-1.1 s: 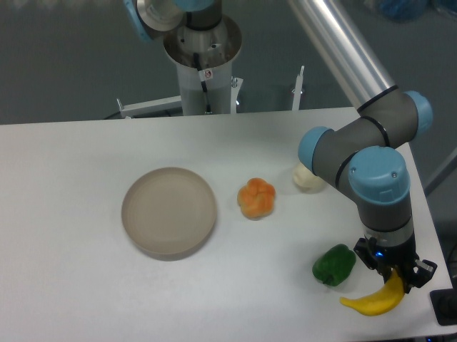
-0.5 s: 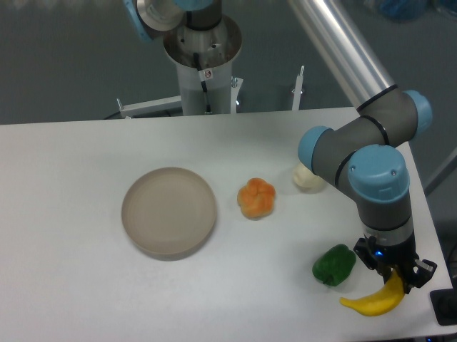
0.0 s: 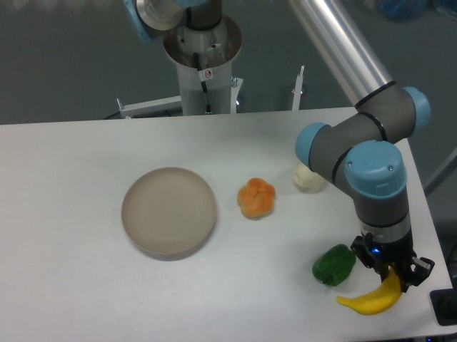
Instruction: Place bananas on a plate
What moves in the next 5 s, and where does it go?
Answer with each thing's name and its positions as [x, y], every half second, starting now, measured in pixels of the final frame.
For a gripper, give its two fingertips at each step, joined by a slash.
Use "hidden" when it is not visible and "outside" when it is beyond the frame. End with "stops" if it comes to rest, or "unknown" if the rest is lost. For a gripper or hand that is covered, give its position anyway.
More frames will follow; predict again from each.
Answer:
yellow banana: [386, 287] [343, 278] [300, 268] [223, 269] [198, 221] [184, 214] [173, 211] [172, 215] stops
gripper: [410, 291]/[389, 282] [392, 274]/[371, 268] [316, 265]/[297, 260] [239, 273]/[220, 269] [214, 226]/[199, 221] [191, 210]/[178, 202] [186, 213]/[172, 207] [185, 217]/[171, 212] stops

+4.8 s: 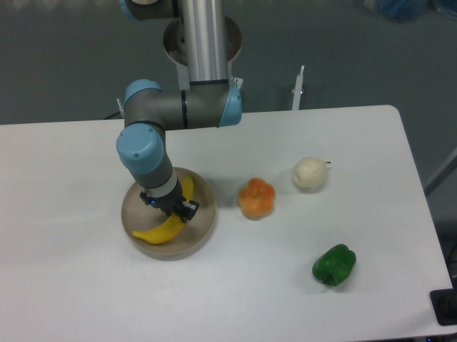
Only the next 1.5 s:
gripper: [186, 219]/[172, 214] [196, 221]/[163, 210] [230, 228]/[193, 219] [280, 227]/[241, 215]

